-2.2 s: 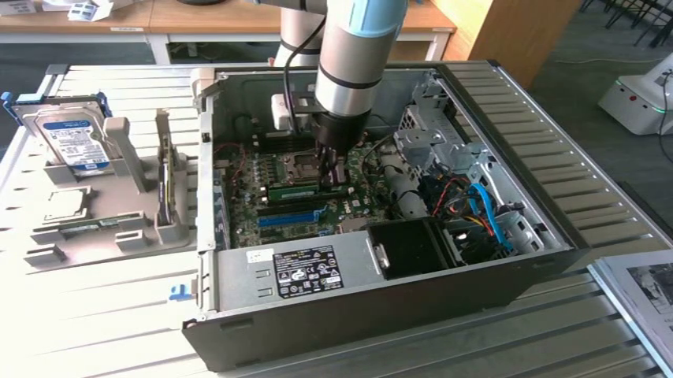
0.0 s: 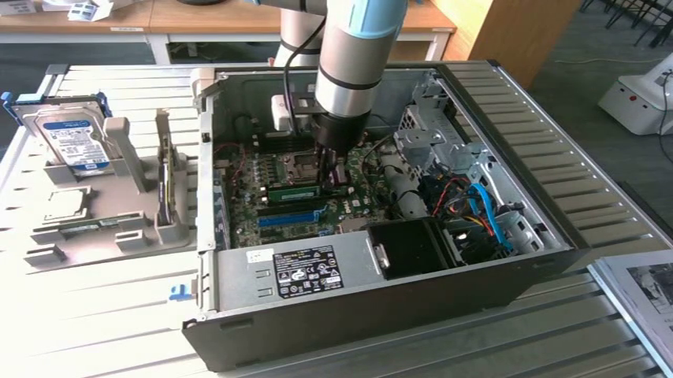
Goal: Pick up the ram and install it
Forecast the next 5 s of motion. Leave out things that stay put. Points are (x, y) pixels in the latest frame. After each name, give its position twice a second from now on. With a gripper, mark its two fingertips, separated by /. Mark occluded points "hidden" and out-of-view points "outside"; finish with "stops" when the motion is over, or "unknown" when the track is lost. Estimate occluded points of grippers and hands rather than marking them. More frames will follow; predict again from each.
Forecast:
black robot gripper: (322, 194)/(322, 190) (322, 194)/(322, 190) (322, 194)/(322, 190) (322, 193)/(322, 189) (322, 192)/(322, 187) (322, 189)/(322, 185) (322, 187)/(322, 183) (322, 185)/(322, 181) (322, 183)/(322, 179) stops

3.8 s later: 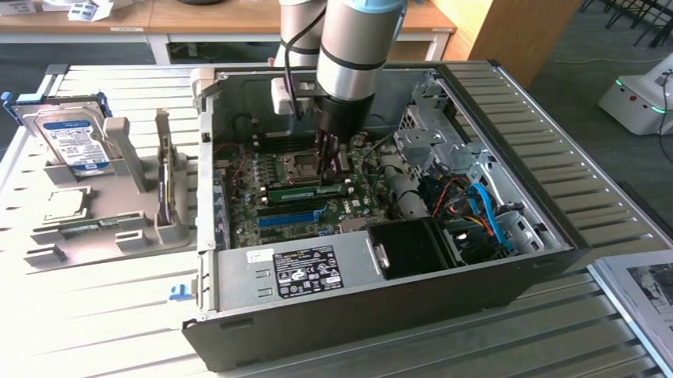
black robot gripper: (322, 184)/(322, 180) (322, 182)/(322, 177) (322, 179)/(322, 175) (323, 177)/(323, 173) (323, 175)/(323, 171) (323, 173)/(323, 168) (323, 170)/(323, 166) (323, 167)/(323, 163) (324, 165)/(324, 161) stops

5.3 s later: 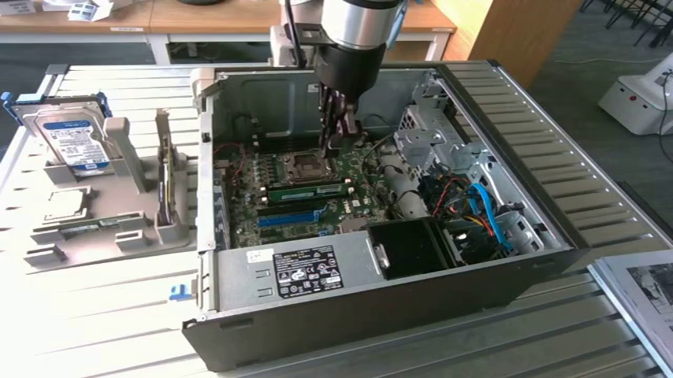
black robot gripper: (324, 159)/(324, 154) (324, 156)/(324, 152) (324, 153)/(324, 149) (324, 151)/(324, 146) (325, 148)/(325, 144) (325, 146)/(325, 142) (325, 144)/(325, 140) stops

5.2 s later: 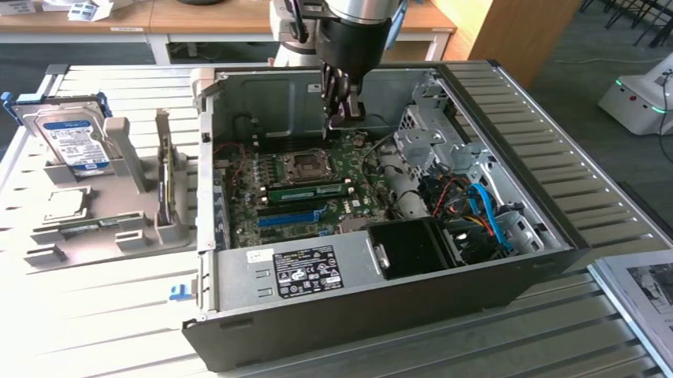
black robot gripper: (325, 140)/(325, 135) (326, 139)/(326, 135) (328, 139)/(328, 134) (331, 139)/(331, 134) (334, 139)/(334, 134) (337, 138)/(337, 134) (341, 138)/(341, 134) (344, 137)/(344, 133) (347, 137)/(347, 132) stops

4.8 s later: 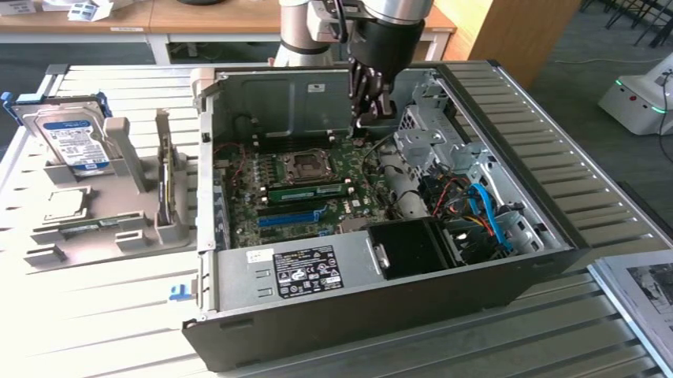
black robot gripper: (352, 136)/(352, 132) (352, 136)/(352, 132) (352, 137)/(352, 133) (352, 138)/(352, 134) (352, 140)/(352, 136) (351, 142)/(351, 138) (351, 144)/(351, 140) (351, 146)/(351, 142) stops

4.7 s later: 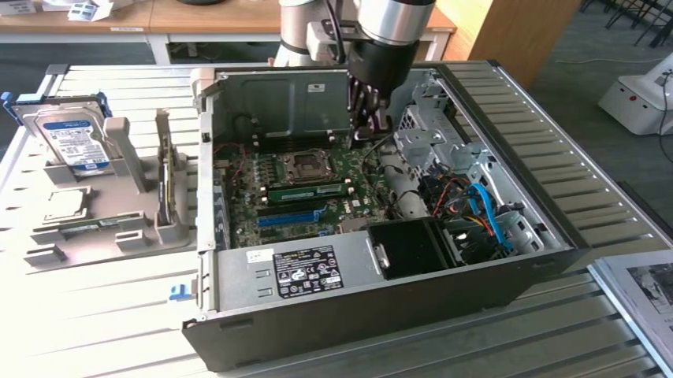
black robot gripper: (350, 150)/(350, 146) (350, 152)/(350, 148) (350, 153)/(350, 149) (349, 155)/(349, 151) (349, 156)/(349, 152) (349, 158)/(349, 154) (348, 159)/(348, 155) (348, 161)/(348, 157) stops

